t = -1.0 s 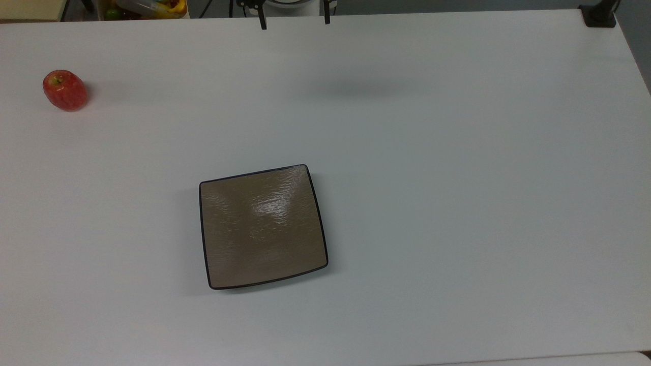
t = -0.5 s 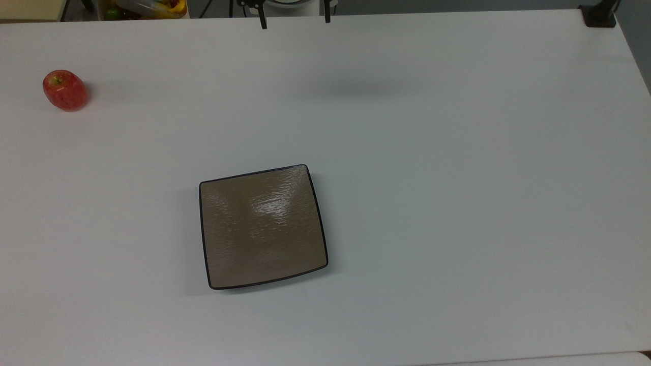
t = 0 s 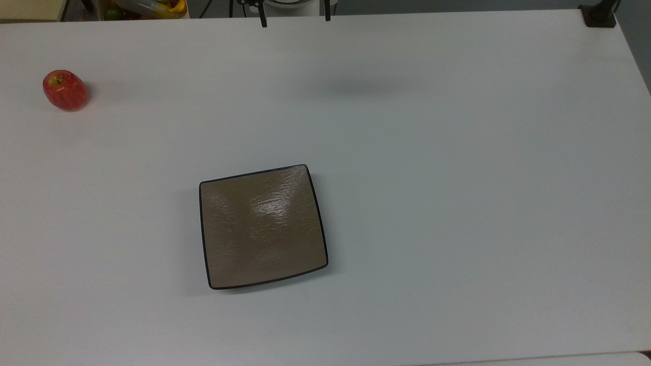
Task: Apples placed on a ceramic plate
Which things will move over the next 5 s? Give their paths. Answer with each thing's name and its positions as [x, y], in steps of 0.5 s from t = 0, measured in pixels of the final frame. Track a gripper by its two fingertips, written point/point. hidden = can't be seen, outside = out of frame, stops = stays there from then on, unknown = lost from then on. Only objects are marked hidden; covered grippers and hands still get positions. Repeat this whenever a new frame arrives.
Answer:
red apple: [65, 90] [65, 90] [65, 90] [65, 90] [65, 90] [65, 90] [65, 90] [65, 90] [68, 88] [68, 86] [92, 47]
gripper: [265, 20]/[324, 14] [264, 17]/[323, 10] [210, 11]/[271, 4] [128, 8]/outside [58, 20]/[114, 3] [35, 59]/[87, 42] [37, 82]/[84, 67] [46, 90]/[89, 74] [47, 87]/[85, 72] [48, 85]/[81, 72] [66, 49]/[102, 34]

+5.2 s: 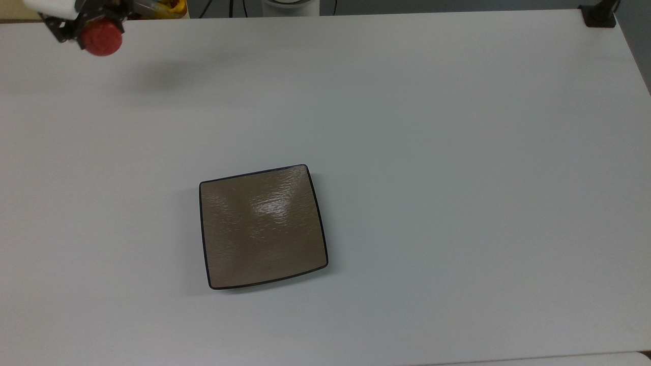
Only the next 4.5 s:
red apple: [100, 35] [158, 12] [204, 38] [235, 131] [252, 190] [258, 215] [262, 225] stops
gripper: [78, 35]/[114, 19] [137, 15]/outside [182, 43]/[223, 30] [214, 141]/[257, 136] [230, 199]/[270, 195] [241, 215]/[278, 211] [234, 218]/[283, 212] [220, 189]/[276, 185] [209, 79]/[271, 78] outside

